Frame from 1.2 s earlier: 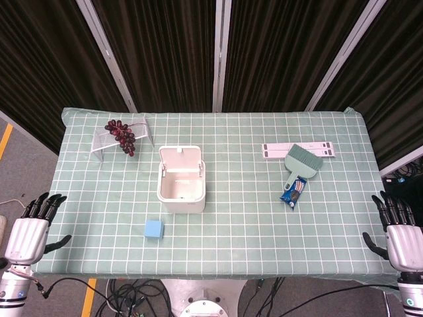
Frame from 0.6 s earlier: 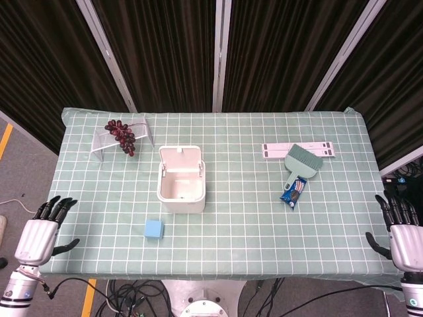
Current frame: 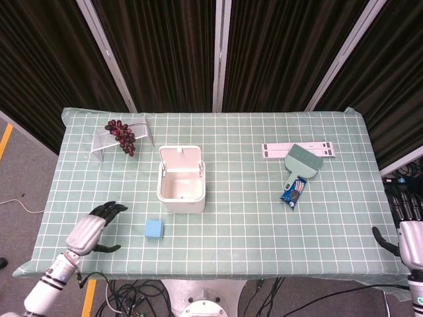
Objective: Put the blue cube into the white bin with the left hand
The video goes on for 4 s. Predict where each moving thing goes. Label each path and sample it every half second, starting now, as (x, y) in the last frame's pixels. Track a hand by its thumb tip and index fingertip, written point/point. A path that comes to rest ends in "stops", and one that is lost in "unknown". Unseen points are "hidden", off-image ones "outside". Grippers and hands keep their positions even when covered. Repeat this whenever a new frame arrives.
blue cube: (154, 229) (154, 229) (154, 229) (154, 228) (139, 221) (131, 202) (154, 185) (181, 183) (178, 195)
left robot hand: (120, 246)/(127, 208) (135, 246)/(145, 211) (145, 243)/(155, 212) (150, 239)/(159, 215) (136, 230)/(142, 211) (129, 213)/(133, 193) (151, 196)/(157, 174) (177, 192)/(185, 169) (169, 196)/(180, 158)

